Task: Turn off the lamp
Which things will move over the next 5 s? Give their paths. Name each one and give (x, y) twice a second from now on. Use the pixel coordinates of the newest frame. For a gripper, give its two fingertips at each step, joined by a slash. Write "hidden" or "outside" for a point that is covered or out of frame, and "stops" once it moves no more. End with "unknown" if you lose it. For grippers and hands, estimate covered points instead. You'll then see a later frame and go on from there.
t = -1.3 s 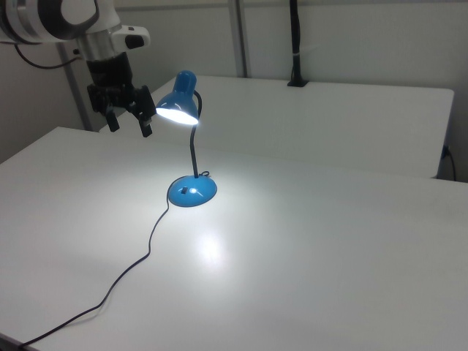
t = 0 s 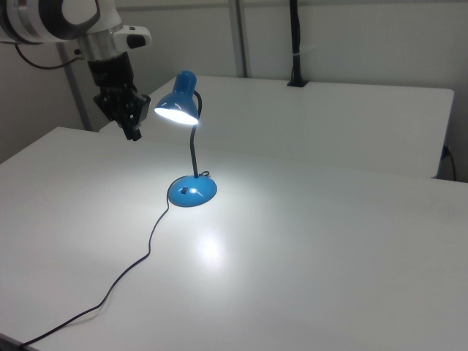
gripper: (137, 138)/(132, 137) (135, 138)/(135, 138) (127, 152)/(126, 151) (133, 179)/(133, 179) (157, 191)/(157, 191) (174, 192)/(174, 192) (180, 190)/(180, 190) (186, 186)/(185, 186) (186, 186)/(186, 186) (183, 187)/(183, 187) (183, 189)/(182, 189)

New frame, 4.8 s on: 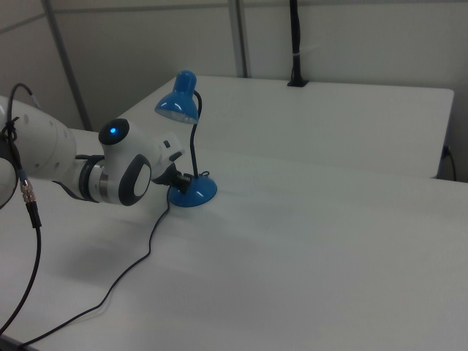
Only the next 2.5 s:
gripper: (183, 188)/(183, 188) (182, 190)/(182, 190) (169, 192)/(169, 192) (148, 176)/(148, 176) (135, 146)/(135, 146) (145, 137)/(119, 135)

